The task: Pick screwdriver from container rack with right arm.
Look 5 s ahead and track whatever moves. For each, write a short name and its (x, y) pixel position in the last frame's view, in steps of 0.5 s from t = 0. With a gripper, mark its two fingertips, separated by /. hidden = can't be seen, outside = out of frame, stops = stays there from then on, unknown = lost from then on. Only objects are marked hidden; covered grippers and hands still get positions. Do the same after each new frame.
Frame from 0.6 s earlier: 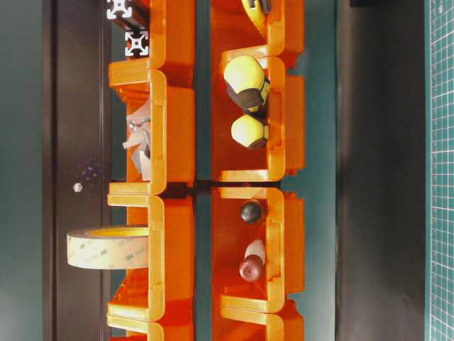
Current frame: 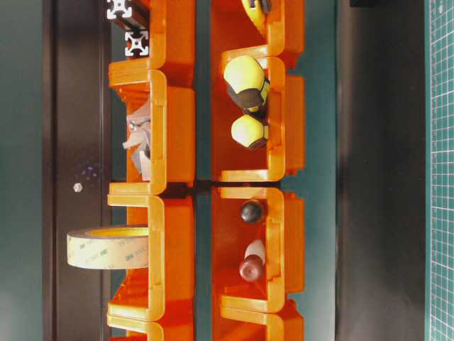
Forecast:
large yellow and black screwdriver: (248, 86) (248, 86) (248, 86) (248, 86) (248, 86) (248, 86) (248, 86) (228, 88) (214, 70) (214, 37) (206, 25)
small yellow and black screwdriver: (250, 132) (250, 132) (250, 132) (250, 132) (250, 132) (250, 132) (250, 132) (250, 132) (253, 135) (257, 138) (258, 139)
black robot gripper: outside outside outside (149, 32)/(223, 0) (177, 48)/(253, 20) (213, 79)/(287, 61) (234, 94)/(296, 81) (205, 89)/(251, 82) outside outside outside

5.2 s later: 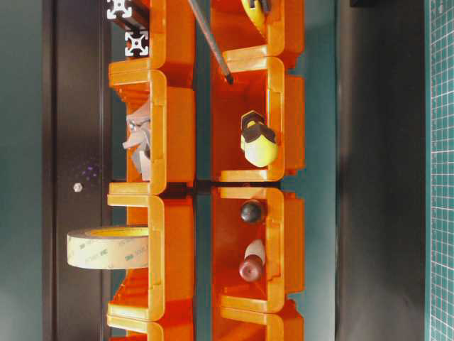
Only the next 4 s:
large yellow and black screwdriver: (201, 21) (280, 40) (354, 73) (402, 153) (428, 142) hidden hidden hidden hidden
black robot gripper: outside outside outside (368, 121)/(413, 101) (401, 114)/(450, 91) (450, 97)/(453, 55) outside outside outside

